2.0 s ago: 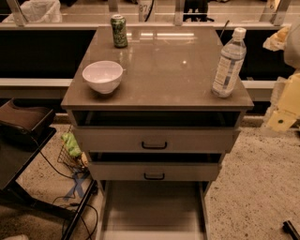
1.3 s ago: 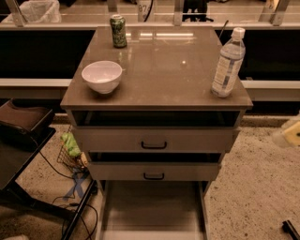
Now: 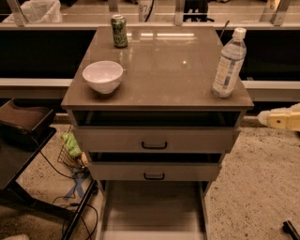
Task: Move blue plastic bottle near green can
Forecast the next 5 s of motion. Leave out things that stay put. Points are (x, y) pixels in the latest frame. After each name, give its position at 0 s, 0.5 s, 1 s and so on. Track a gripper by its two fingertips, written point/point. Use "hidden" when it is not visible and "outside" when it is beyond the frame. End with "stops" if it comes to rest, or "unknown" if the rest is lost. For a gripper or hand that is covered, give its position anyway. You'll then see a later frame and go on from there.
clear plastic bottle with blue label: (230, 65) (230, 65) (230, 65) (230, 65) (230, 65) (230, 65) (229, 64) (228, 64) (227, 63) (202, 34) (178, 6)
robot gripper with yellow fingers: (259, 119)/(263, 114) (255, 113)/(260, 109) (242, 94)/(249, 89) (230, 76)/(239, 71) (222, 68)/(233, 63) (212, 65)/(225, 59) (209, 62)/(222, 56) (211, 60)/(221, 55) (213, 58)/(221, 54) (189, 29)/(197, 27) (164, 0)/(172, 0)

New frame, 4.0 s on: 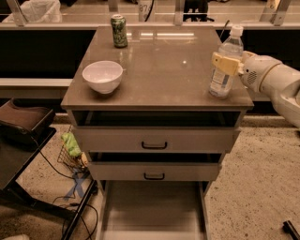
clear plastic bottle with blue label: (227, 63) (202, 34) (178, 6) (168, 4) (165, 4) (153, 6) (152, 5) (151, 8) (150, 15) (150, 19) (149, 24)
robot gripper with yellow fingers: (213, 58)/(221, 54) (189, 29)/(197, 27) (164, 0)/(172, 0) (155, 0)/(163, 0) (153, 0)/(161, 0) (142, 1)/(149, 0) (140, 0)/(148, 0) (139, 3)/(147, 2) (139, 9)/(146, 7) (139, 14)/(146, 11) (139, 18)/(146, 15)

